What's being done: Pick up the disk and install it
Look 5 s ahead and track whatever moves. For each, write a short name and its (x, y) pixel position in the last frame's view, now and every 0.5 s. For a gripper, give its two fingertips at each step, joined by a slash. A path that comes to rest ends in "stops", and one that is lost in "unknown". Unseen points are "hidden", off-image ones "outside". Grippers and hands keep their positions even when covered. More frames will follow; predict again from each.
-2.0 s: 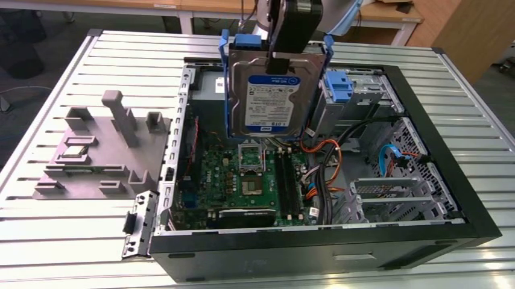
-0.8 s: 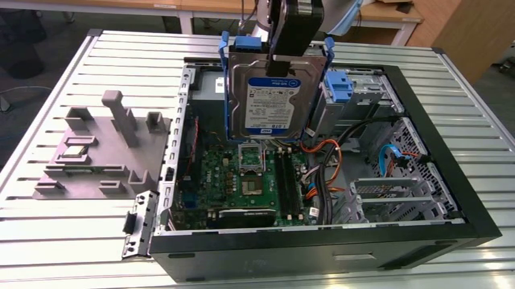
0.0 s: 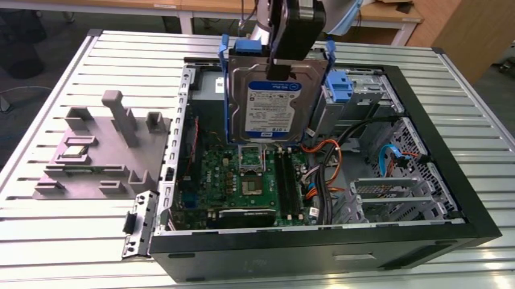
hard disk in blue caddy: (274, 96) (275, 102) (276, 110) (278, 119) (281, 125) (284, 129) (294, 130) (309, 130) (322, 131) (335, 131) (349, 131)
gripper: (274, 62)/(275, 78) (275, 68)/(276, 84) (276, 77)/(278, 94) (278, 87)/(279, 106) (279, 94)/(281, 113) (282, 97)/(284, 117) (295, 98)/(298, 117) (311, 98)/(315, 118) (327, 99)/(332, 118) (340, 99)/(345, 118) (353, 100)/(359, 118)

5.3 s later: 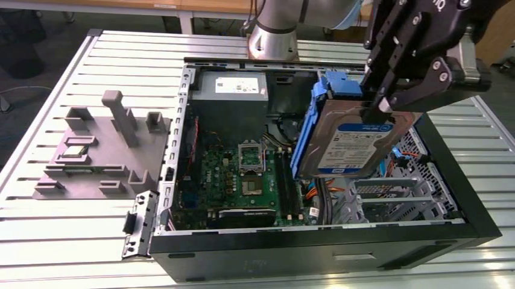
hard disk in blue caddy: (356, 132) (364, 134) (372, 139) (380, 143) (391, 145) (403, 146) (416, 146) (429, 147) (435, 148) stops
gripper: (361, 100)/(367, 119) (371, 102)/(377, 121) (380, 108)/(387, 127) (388, 112)/(396, 133) (400, 113)/(408, 133) (415, 114)/(425, 134) (432, 115)/(443, 134) (448, 115)/(460, 135) (454, 116)/(466, 136) (452, 119)/(464, 138) (450, 120)/(462, 140)

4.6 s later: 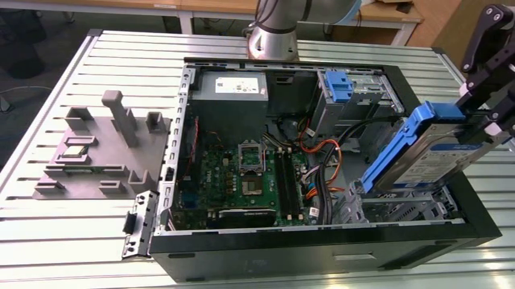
hard disk in blue caddy: (435, 150) (432, 150) (430, 151) (429, 151) (426, 153) (426, 154) (426, 154) (426, 154) (425, 155) (423, 157) (420, 159)
gripper: (452, 119)/(464, 139) (450, 120)/(462, 139) (447, 120)/(458, 139) (445, 121)/(456, 140) (443, 123)/(454, 142) (442, 124)/(453, 142) (441, 124)/(453, 143) (441, 124)/(452, 143) (441, 125)/(452, 144) (439, 127)/(450, 145) (436, 130)/(447, 148)

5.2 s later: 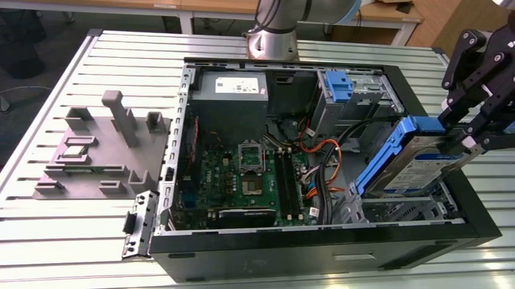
hard disk in blue caddy: (419, 160) (416, 163) (414, 165) (413, 166) (409, 170) (406, 174) (403, 178) (400, 181) (398, 182) (387, 197) (381, 206)
gripper: (435, 131)/(445, 150) (432, 135)/(441, 153) (431, 136)/(440, 154) (429, 138)/(438, 156) (425, 142)/(434, 160) (421, 147)/(429, 165) (417, 151)/(425, 169) (413, 156)/(421, 173) stops

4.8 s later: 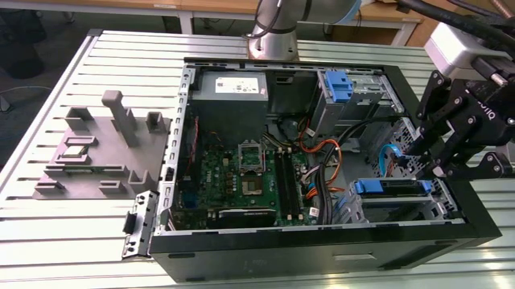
gripper: (412, 154)/(422, 176) (410, 156)/(419, 177) (409, 157)/(419, 179) (407, 159)/(417, 180) (405, 160)/(415, 182) (403, 163)/(413, 184) (402, 164)/(412, 186) (400, 166)/(410, 187) (397, 168)/(406, 189) stops

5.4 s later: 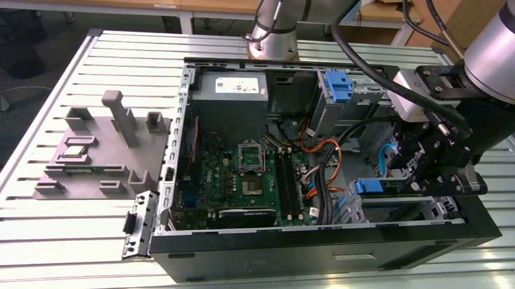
gripper: (394, 168)/(403, 188) (394, 168)/(403, 188) (394, 167)/(404, 187) (398, 163)/(407, 184) (400, 161)/(410, 182) (399, 158)/(409, 179) (397, 155)/(407, 175) (396, 152)/(405, 173) (397, 151)/(407, 171) (401, 151)/(411, 171) (401, 152)/(411, 172)

